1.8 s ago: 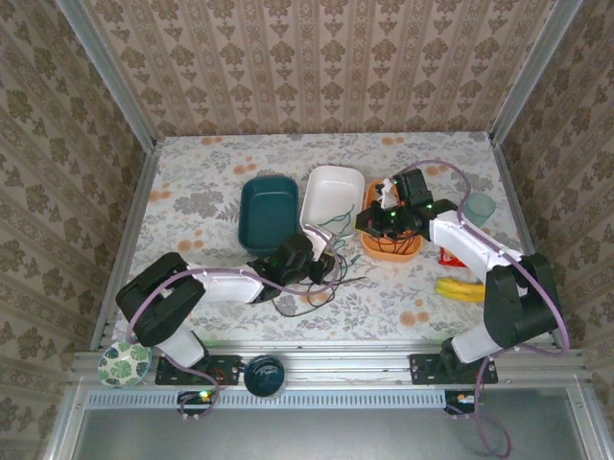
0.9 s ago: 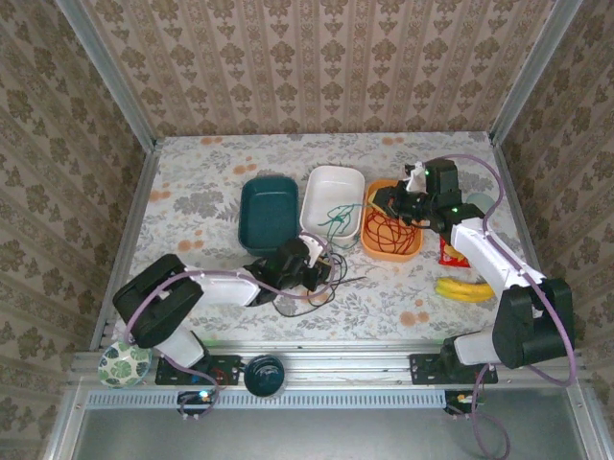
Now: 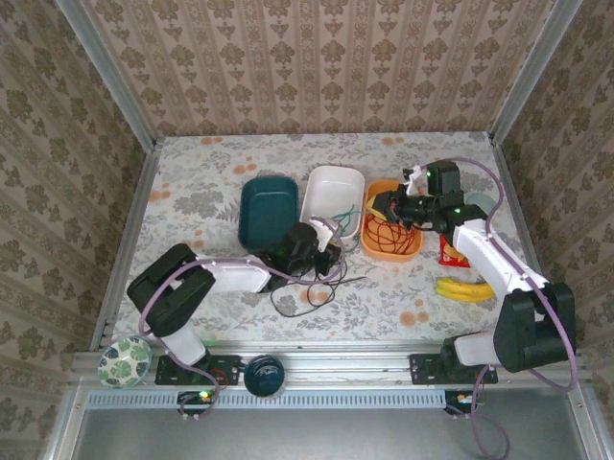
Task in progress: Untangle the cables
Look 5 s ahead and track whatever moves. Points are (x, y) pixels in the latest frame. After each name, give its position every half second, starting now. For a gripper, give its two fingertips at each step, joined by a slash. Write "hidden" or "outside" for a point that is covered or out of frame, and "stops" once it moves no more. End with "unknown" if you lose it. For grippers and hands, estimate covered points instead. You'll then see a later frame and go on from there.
green cable: (336, 234) (336, 231) (329, 227) (314, 216) (294, 207) (282, 206) (299, 212) (313, 217) (325, 194) (331, 201) (329, 201)
robot's left gripper: (338, 246)/(340, 247) (338, 248)/(338, 248) (330, 236)/(330, 237) (301, 224)/(301, 224) (283, 217)/(283, 218) (277, 220)/(278, 220) (295, 221)/(295, 221) (305, 223)/(306, 223) (318, 190)/(318, 191) (313, 192)/(342, 198) (299, 254)/(322, 266)
robot's right gripper: (368, 206)/(369, 206) (381, 203)/(381, 204) (386, 211)/(386, 212) (415, 213)/(415, 214) (398, 196)/(398, 196) (355, 183)/(365, 186) (346, 190)/(357, 195) (320, 203)/(329, 207) (358, 202)/(370, 208) (371, 208)/(383, 214) (371, 216)/(383, 221)

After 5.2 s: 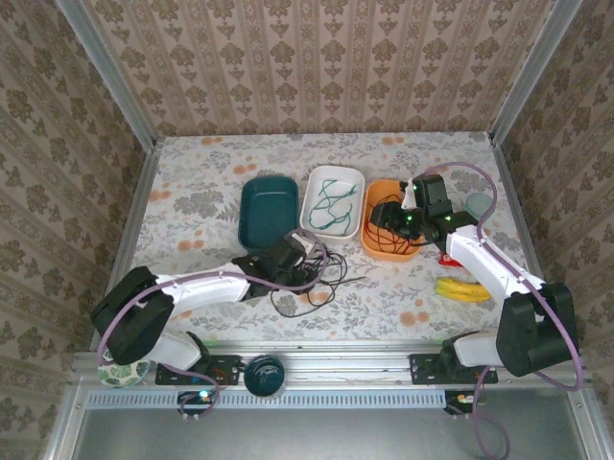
black cable: (309, 282) (309, 282) (321, 266) (309, 235) (311, 229) (307, 218) (297, 209) (268, 212) (258, 202) (262, 185) (274, 204)
black cable: (315, 266) (317, 267) (324, 278) (300, 272) (304, 270) (310, 272) (315, 275) (315, 276) (311, 278) (304, 280) (302, 281)
black cable: (330, 272) (330, 272) (332, 282) (318, 267) (338, 275) (343, 278) stops
robot's left gripper: (295, 267)/(311, 276) (303, 274)/(304, 274) (315, 233)/(316, 233) (302, 191)/(302, 192) (312, 181)/(313, 182) (309, 160)/(310, 161) (291, 142)/(292, 143) (251, 105)/(252, 106) (238, 61)/(239, 62) (245, 79)/(246, 79) (266, 157)/(267, 157)
robot's right gripper: (371, 217)/(384, 223) (372, 219)/(384, 225) (386, 212)/(398, 219) (386, 210)/(398, 218) (336, 225)/(346, 225) (296, 261)/(305, 256) (321, 263)/(326, 262) (331, 261)/(343, 260) (327, 252)/(338, 250) (337, 245)/(348, 244) (338, 246)/(350, 245)

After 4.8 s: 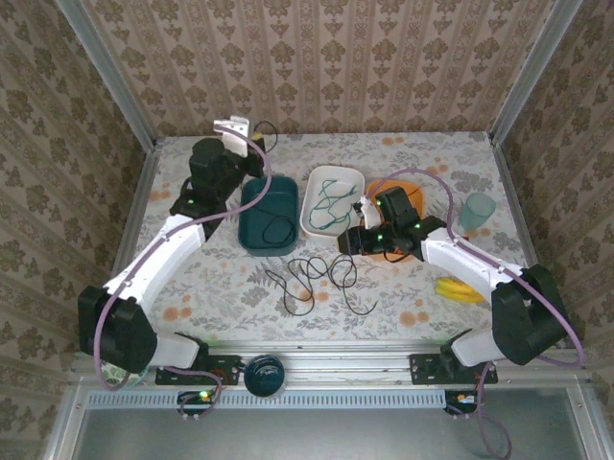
black cable: (273, 198) (275, 212) (277, 220) stops
black cable: (302, 281) (302, 281) (302, 281) (302, 281) (302, 281) (302, 281) (305, 282) (309, 253) (300, 220) (269, 158) (265, 206)
robot's left gripper: (259, 135)/(260, 135) (273, 186)/(274, 186) (270, 195)/(284, 194) (268, 224)/(299, 229) (267, 274)/(297, 282) (258, 281)/(289, 284) (267, 284)/(274, 284) (284, 217)/(284, 217) (271, 168)/(272, 168) (227, 105)/(227, 105) (245, 154)/(245, 154)
robot's right gripper: (338, 246)/(349, 245) (339, 246)/(351, 245) (340, 246)/(352, 245) (341, 246)/(353, 245) (342, 246)/(354, 245) (342, 247)/(354, 246) (342, 247)/(354, 247) (354, 241)/(366, 241) stops

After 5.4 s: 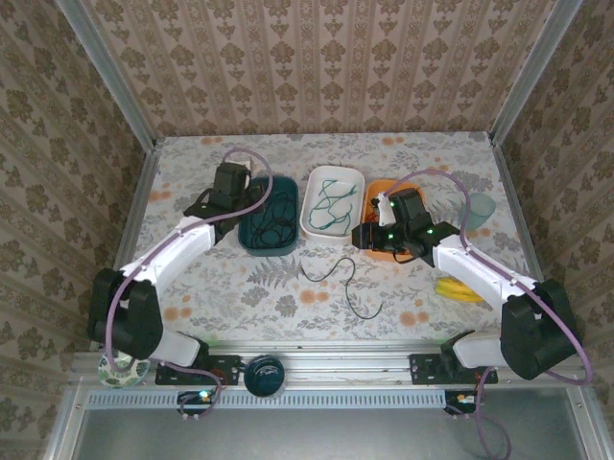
black cable: (344, 283) (344, 283) (344, 283) (344, 283) (338, 272) (314, 213) (283, 211) (275, 215) stops
robot's left gripper: (256, 193)/(256, 193) (265, 192)/(299, 200) (264, 189)/(299, 198) (257, 216)/(292, 221) (239, 218)/(274, 214) (206, 225)/(241, 212) (201, 236)/(235, 221) (210, 234)/(243, 223) (230, 225)/(257, 220) (254, 230)/(274, 228) (273, 214)/(274, 214)
robot's right gripper: (353, 237)/(365, 238) (354, 239)/(367, 239) (354, 240)/(367, 240) (342, 287)/(355, 282) (350, 288)/(351, 288) (314, 222)/(314, 221) (274, 209)/(275, 209) (259, 206)/(269, 207) (301, 197)/(315, 197) (337, 217)/(352, 218) (346, 222)/(361, 223)

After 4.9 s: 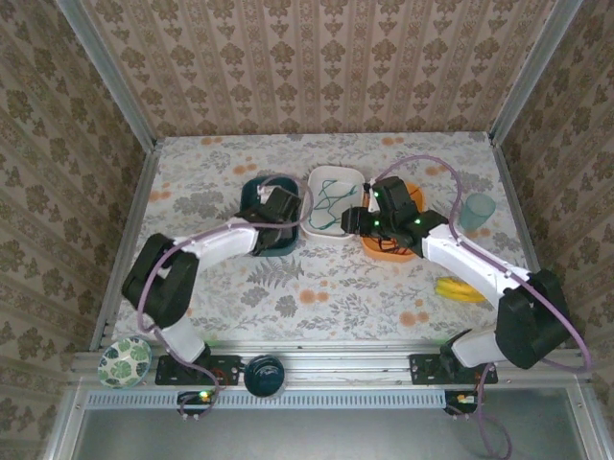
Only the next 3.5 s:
robot's left gripper: (272, 220)/(273, 220) (264, 205)/(288, 204) (237, 190)/(275, 187) (160, 233)/(195, 221) (166, 225)/(199, 216) (167, 225)/(200, 217) (176, 222)/(209, 218) (177, 221)/(211, 218)
robot's right gripper: (344, 221)/(359, 222) (358, 216)/(373, 218) (399, 207)/(416, 211) (429, 223)/(466, 228) (422, 208)/(457, 212) (418, 214)/(451, 217) stops

